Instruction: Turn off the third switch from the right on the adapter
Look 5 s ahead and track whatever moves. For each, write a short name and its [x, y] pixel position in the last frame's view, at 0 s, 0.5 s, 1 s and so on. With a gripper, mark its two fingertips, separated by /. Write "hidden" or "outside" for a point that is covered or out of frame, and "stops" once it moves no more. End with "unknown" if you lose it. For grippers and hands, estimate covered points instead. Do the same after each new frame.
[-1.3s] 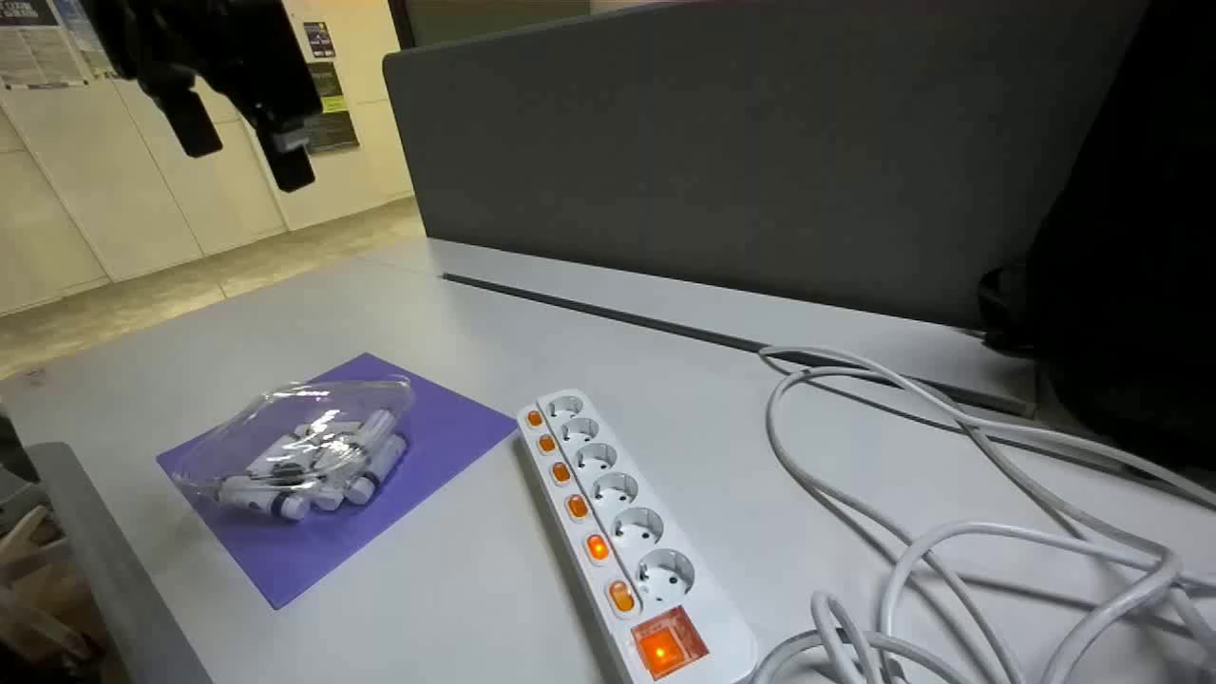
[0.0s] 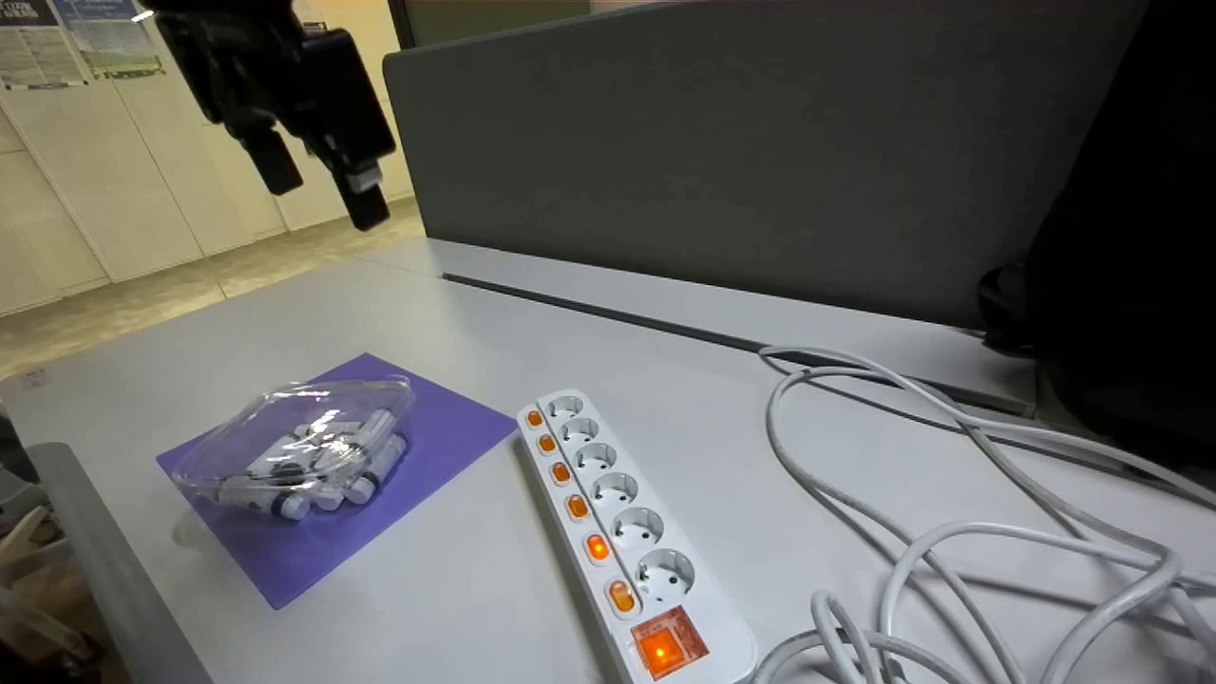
black robot gripper: [285, 188]/[371, 222] [388, 320]/[439, 349] [482, 427]/[504, 446] [532, 480]/[541, 485] [538, 512]/[548, 516] [575, 559]/[585, 564] [582, 549]/[592, 555] [589, 540]/[599, 546] [590, 541]/[599, 546] [585, 547]/[594, 550] [581, 546]/[590, 550]

